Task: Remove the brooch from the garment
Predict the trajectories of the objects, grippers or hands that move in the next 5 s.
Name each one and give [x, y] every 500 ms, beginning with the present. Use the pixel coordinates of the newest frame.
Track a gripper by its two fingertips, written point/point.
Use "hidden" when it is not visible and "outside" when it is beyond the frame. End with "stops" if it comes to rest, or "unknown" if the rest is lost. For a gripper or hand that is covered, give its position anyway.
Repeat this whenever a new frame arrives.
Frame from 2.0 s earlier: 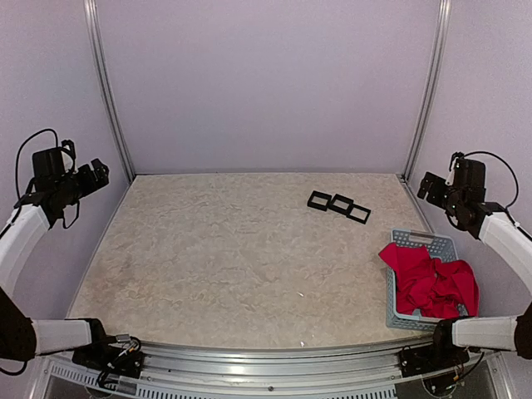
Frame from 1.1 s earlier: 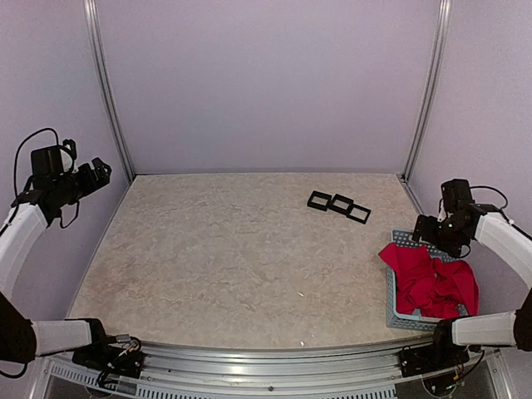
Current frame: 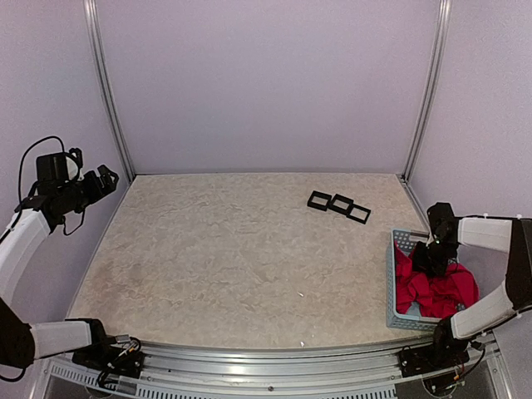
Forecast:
red shirt: [432, 283] [435, 247] [415, 206] [349, 175] [319, 193] [306, 226] [295, 254] stops
robot's left gripper: [94, 192]/[118, 177] [106, 176]/[130, 163] [113, 166]/[136, 154] [113, 160]/[135, 148] [112, 159]/[135, 147] [140, 181]/[163, 172] [199, 217]/[220, 210] [219, 235]/[236, 230] [226, 241]/[239, 238] [232, 241]/[232, 241] [230, 236]/[230, 236]
robot's right gripper: [416, 270]/[420, 272] [438, 217]/[442, 219] [417, 162]/[421, 164] [348, 124]/[354, 124] [262, 128]/[267, 127] [309, 210]/[330, 207] [322, 222]/[349, 219] [305, 233]/[330, 228] [293, 235]/[318, 228] [306, 217]/[333, 212] [319, 208]/[344, 206]

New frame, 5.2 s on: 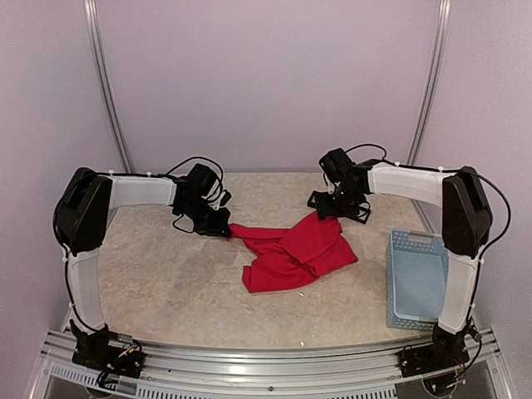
red shirt: [295, 254] [294, 252] [282, 222] [260, 173] [243, 177] [229, 186] [224, 175] [230, 134] [227, 226] [224, 254] [223, 260]
robot's left gripper: [230, 236]/[230, 236] [229, 234]/[229, 234] [182, 179]/[183, 179] [128, 107]/[129, 106] [99, 81]/[99, 81] [104, 90]/[104, 90] [112, 89]/[112, 89] [114, 108]/[114, 108] [121, 211]/[122, 210] [107, 227]/[128, 201] [110, 217]/[131, 199]
robot's right gripper: [320, 215]/[342, 212] [328, 212]/[330, 212] [345, 165]/[346, 165] [359, 110]/[359, 110] [382, 72]/[383, 73] [369, 91]/[370, 91] [309, 78]/[310, 78] [303, 81]/[304, 81] [294, 246]/[294, 245] [289, 232]/[314, 225] [301, 222]/[326, 220]

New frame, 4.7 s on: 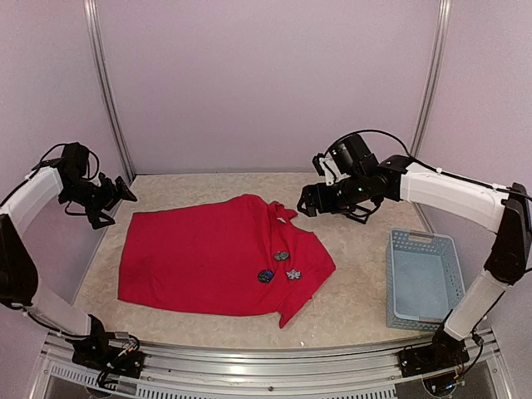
robot's left gripper: [114, 221]/[135, 199] [112, 213]/[133, 197] [125, 211]/[144, 200] [132, 215]/[145, 208] [139, 212]/[139, 212] [126, 207]/[127, 207] [121, 198]/[138, 186] [156, 178]/[177, 166] [215, 191]/[233, 180] [215, 207]/[234, 196] [184, 203]/[208, 196]
robot's right gripper: [297, 209]/[324, 207] [301, 224]/[326, 222] [306, 232]/[324, 231] [307, 238]/[320, 238] [315, 236]/[316, 236] [344, 250]/[346, 250] [334, 236]/[355, 236] [296, 197]/[317, 196] [283, 205]/[300, 202] [287, 210]/[292, 210] [303, 196]/[303, 196]

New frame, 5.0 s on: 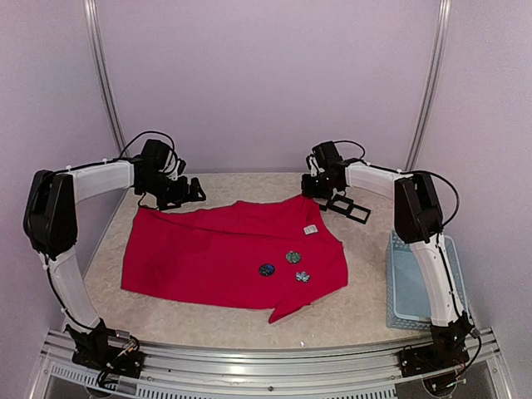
robot's left gripper: [180, 205]/[204, 198] [158, 223]/[182, 213] [133, 245]/[157, 228] [126, 287]/[146, 263] [127, 293]/[140, 277] [125, 290]/[133, 279] [125, 284]/[126, 283] [121, 287]/[121, 287] [118, 294]/[118, 293] [103, 287]/[118, 257] [148, 231]/[173, 210]
robot's right gripper: [304, 193]/[305, 193] [299, 181]/[307, 182] [309, 179]/[329, 179] [322, 217]/[344, 217] [337, 237]/[360, 238] [335, 241]/[357, 241] [332, 239]/[351, 238] [331, 244]/[342, 243] [332, 242]/[337, 242] [329, 239]/[344, 236] [299, 251]/[316, 243]

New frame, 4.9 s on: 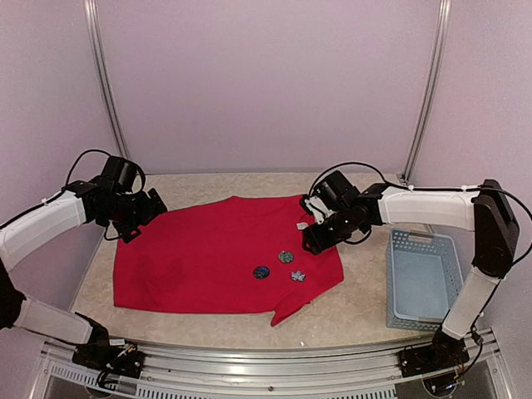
robot's left gripper: [141, 231]/[166, 210] [167, 232]/[194, 212] [165, 230]/[192, 212] [159, 234]/[184, 216] stops
robot's right gripper: [303, 247]/[321, 239] [289, 269]/[302, 260] [283, 271]/[296, 263] [284, 275]/[296, 267] [286, 281]/[298, 273] [289, 278]/[299, 273] [295, 276]/[300, 272] [309, 273]/[314, 269] [291, 273]/[308, 264] [287, 272]/[306, 264] [286, 275]/[306, 266]

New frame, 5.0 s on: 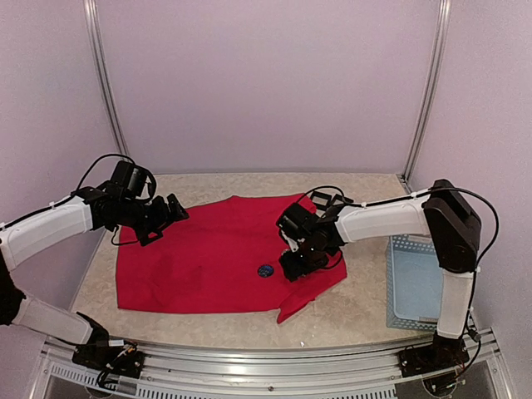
robot's left gripper: [162, 234]/[188, 215] [162, 234]/[188, 216] [162, 234]/[188, 216] [171, 230]/[196, 214] [203, 233]/[224, 221] [231, 230]/[252, 224] [250, 224]/[277, 220] [249, 212]/[279, 206] [240, 199]/[270, 189] [252, 207]/[283, 200] [254, 210]/[286, 204]
robot's right gripper: [286, 275]/[306, 266] [292, 277]/[312, 269] [295, 275]/[309, 270] [291, 273]/[302, 269] [278, 274]/[290, 271] [293, 246]/[315, 245] [330, 249]/[351, 253] [337, 252]/[355, 250] [326, 265]/[341, 263] [326, 270]/[340, 268] [324, 277]/[335, 274]

